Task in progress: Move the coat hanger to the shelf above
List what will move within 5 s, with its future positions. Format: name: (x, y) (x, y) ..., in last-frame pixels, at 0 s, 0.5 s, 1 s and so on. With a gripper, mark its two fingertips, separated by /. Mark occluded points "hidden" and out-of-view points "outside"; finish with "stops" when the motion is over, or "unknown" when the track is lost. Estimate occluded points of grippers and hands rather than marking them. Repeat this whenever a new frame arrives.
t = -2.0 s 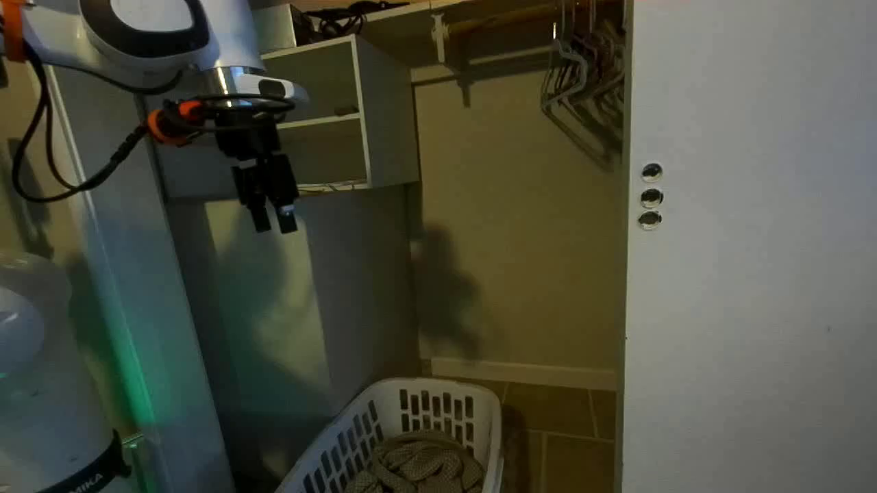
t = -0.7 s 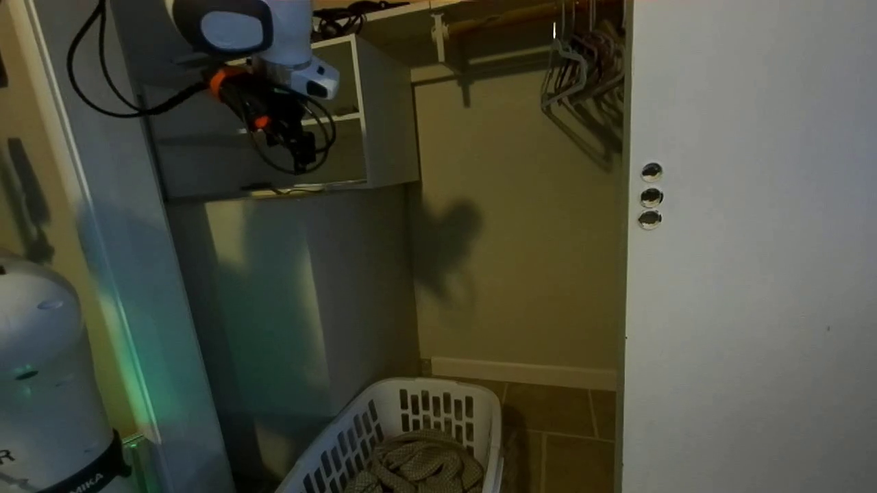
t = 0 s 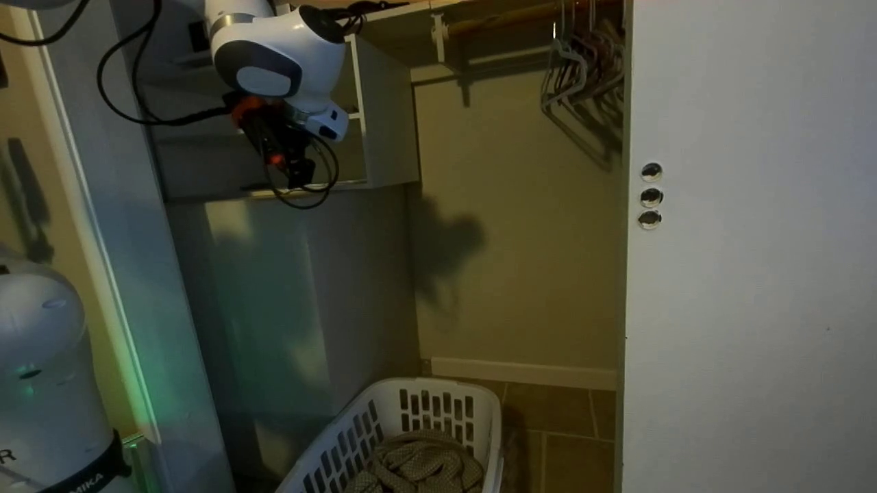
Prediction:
gripper: (292, 188)/(271, 158) (313, 194)/(301, 160) (318, 196)/(311, 160) (324, 198)/(318, 163) (332, 193)/(326, 159) (336, 195)/(330, 163) (337, 193)/(333, 175) (339, 196)/(333, 168) (342, 194)/(340, 183) (342, 186)/(342, 184) (346, 178)/(346, 175)

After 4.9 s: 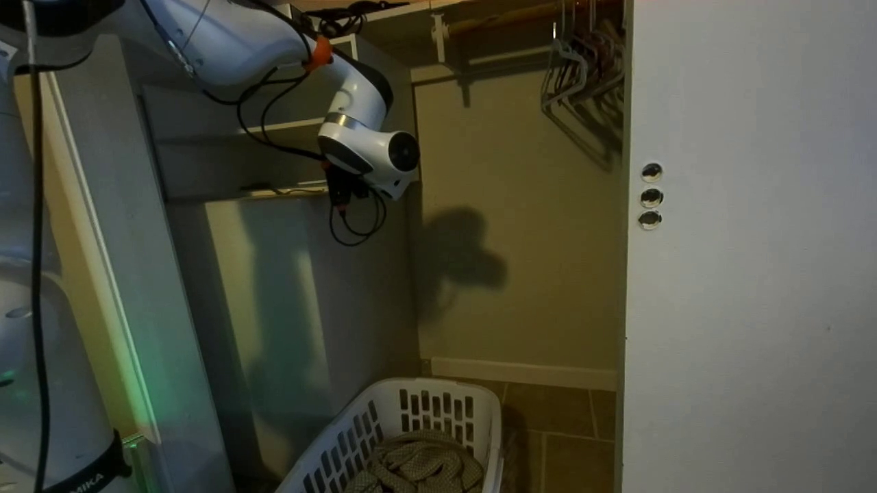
white coat hanger: (330, 181) (318, 166) (292, 173) (283, 166) (276, 148) (267, 135) (259, 127) (252, 124) (246, 120) (245, 110) (257, 117)
gripper: (346, 180)/(346, 177) (336, 170)/(336, 167) (317, 179)/(316, 176) (309, 176)/(309, 172) (303, 165)/(303, 161) (295, 157)/(295, 152) (291, 157)/(291, 153) (285, 155)/(285, 150) (278, 149)/(278, 144) (275, 137)/(275, 133) (291, 132)/(290, 128)

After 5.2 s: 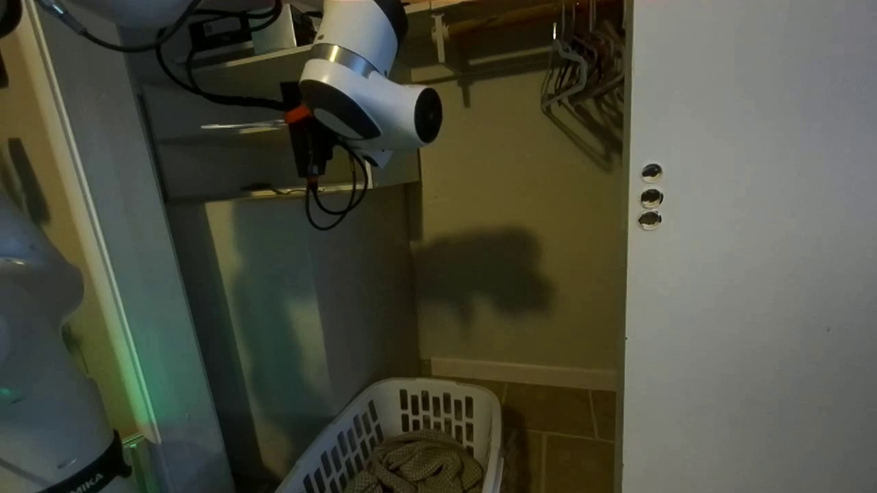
white coat hanger: (265, 123) (268, 117) (273, 109) (278, 111) (285, 117) (293, 119) (302, 119) (309, 119) stops
gripper: (293, 131)/(292, 127) (297, 118)/(296, 113) (299, 109)/(298, 105) (301, 108)/(300, 104) (303, 113)/(302, 110) (307, 114)/(307, 110) (311, 115)/(310, 112) (315, 127)/(313, 106) (317, 134)/(313, 101) (329, 130)/(319, 95) (325, 131)/(309, 94)

